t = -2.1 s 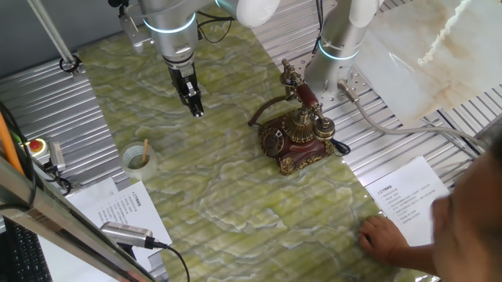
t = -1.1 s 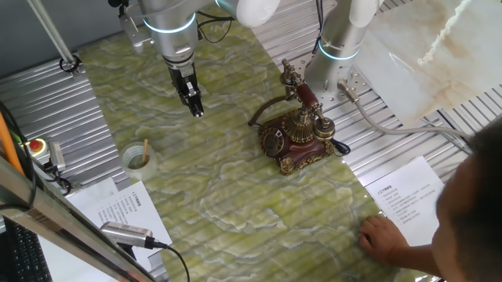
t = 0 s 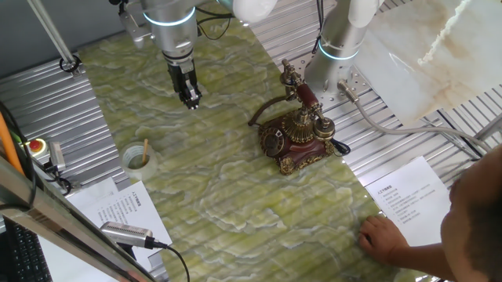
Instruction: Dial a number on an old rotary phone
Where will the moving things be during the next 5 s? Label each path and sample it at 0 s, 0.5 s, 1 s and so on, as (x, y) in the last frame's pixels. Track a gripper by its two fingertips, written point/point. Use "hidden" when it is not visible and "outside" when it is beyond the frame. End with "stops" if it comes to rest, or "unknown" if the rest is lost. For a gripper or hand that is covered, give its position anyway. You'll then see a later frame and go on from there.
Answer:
gripper: (191, 111)/(187, 104) (185, 109)/(185, 109) (177, 111)/(177, 111) (165, 116)/(165, 116) (158, 118)/(158, 118) (153, 123)/(152, 121) (148, 129)/(145, 124) (146, 133)/(143, 129) (147, 137)/(144, 133) (148, 140)/(145, 136) (148, 143)/(145, 138)

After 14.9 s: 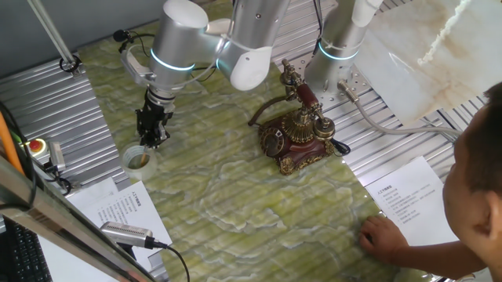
wooden stick: (144, 154) (144, 154) (144, 154) (144, 154) (145, 153) (143, 153) (139, 152) (138, 150) (137, 148) (136, 145) (139, 140)
gripper: (147, 151)/(144, 147) (147, 151)/(144, 147) (148, 151)/(144, 147) (149, 153)/(146, 149) (149, 154)/(146, 150) (146, 150)/(145, 148) (140, 146)/(139, 144) (138, 149)/(137, 148) (138, 145)/(137, 144) (136, 142)/(135, 140) (137, 137)/(136, 135)

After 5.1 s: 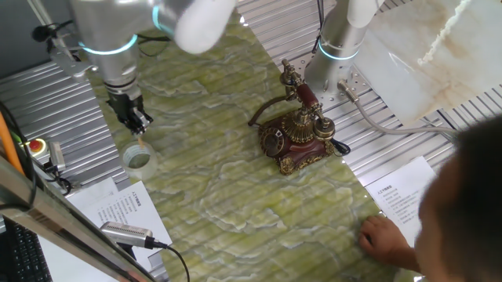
wooden stick: (140, 139) (153, 127) (171, 119) (189, 128) (199, 128) (199, 128) (200, 129) (212, 130) (225, 131) (232, 130) (241, 130)
gripper: (138, 135)/(136, 134) (152, 121)/(150, 120) (168, 117)/(166, 116) (185, 125)/(183, 123) (194, 125)/(192, 124) (194, 125)/(193, 124) (196, 125)/(194, 124) (215, 127)/(213, 125) (228, 127)/(226, 125) (227, 127)/(225, 126) (232, 128)/(231, 127)

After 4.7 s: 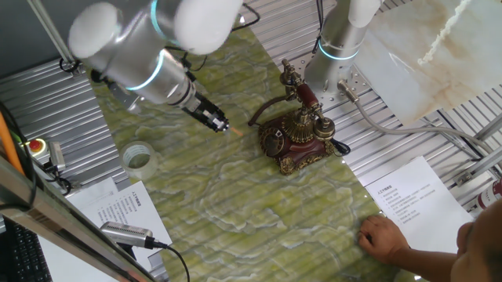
wooden stick: (232, 129) (247, 131) (248, 131) (249, 130) (255, 128) (264, 126) (269, 129) stops
gripper: (227, 127)/(226, 126) (241, 129)/(240, 127) (249, 129)/(248, 128) (248, 129)/(246, 127) (249, 128)/(248, 127) (260, 125)/(259, 124) (264, 127)/(263, 126) stops

